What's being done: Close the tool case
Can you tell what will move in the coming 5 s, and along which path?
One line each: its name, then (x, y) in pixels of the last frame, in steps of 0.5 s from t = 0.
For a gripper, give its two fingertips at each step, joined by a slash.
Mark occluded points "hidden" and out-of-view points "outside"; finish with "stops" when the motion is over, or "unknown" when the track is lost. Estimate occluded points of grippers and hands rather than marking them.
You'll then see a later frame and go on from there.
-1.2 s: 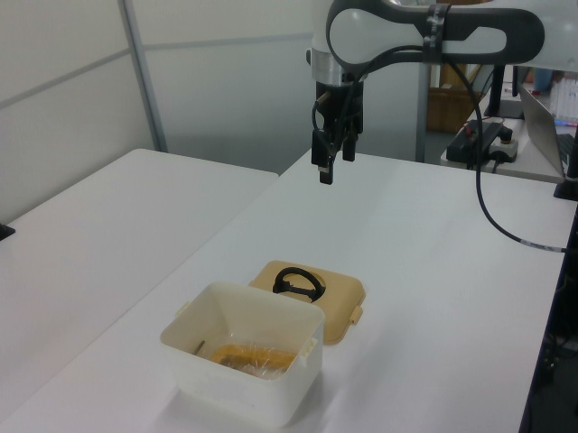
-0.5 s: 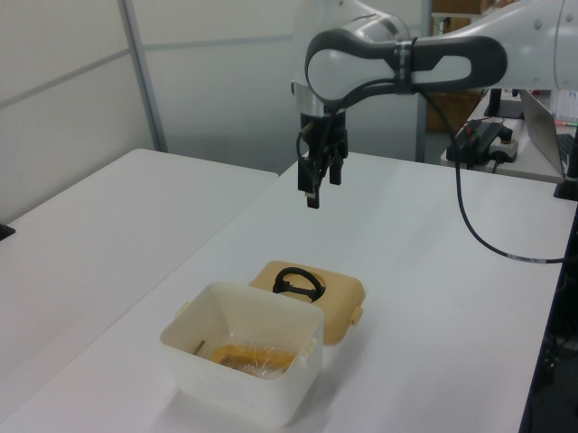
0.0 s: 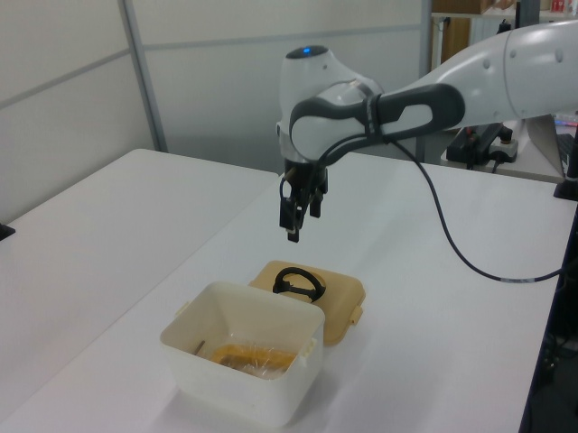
tan lid with black handle: (302, 300) (302, 300) (301, 301) (298, 304) (296, 260) (290, 251) (280, 261) (261, 291) (257, 306) (249, 319) (245, 326)
gripper: (314, 217)/(294, 240) (307, 253)/(288, 277) (299, 272)/(288, 286) (294, 279)/(292, 282) (294, 235)/(292, 238) (299, 200)/(296, 202) (280, 228)/(277, 230) (256, 258)/(252, 260) (252, 267)/(248, 271) (243, 281)/(239, 284) (240, 286)/(236, 289)

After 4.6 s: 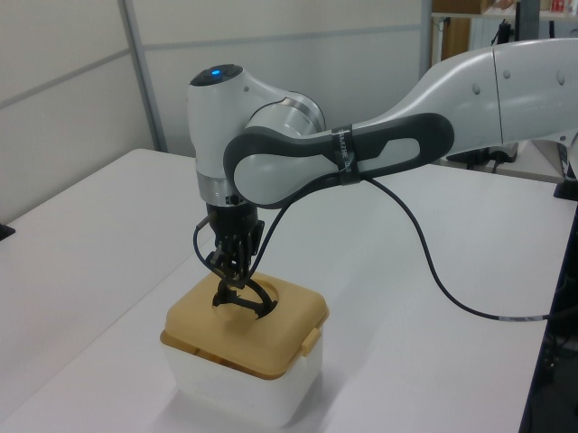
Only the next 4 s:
gripper: (242, 283)/(238, 286) (238, 289)/(235, 292) (240, 288)/(224, 306) (255, 238)/(223, 265) (321, 164)/(289, 186) (355, 155)/(326, 176) (359, 159)/(329, 179) stops

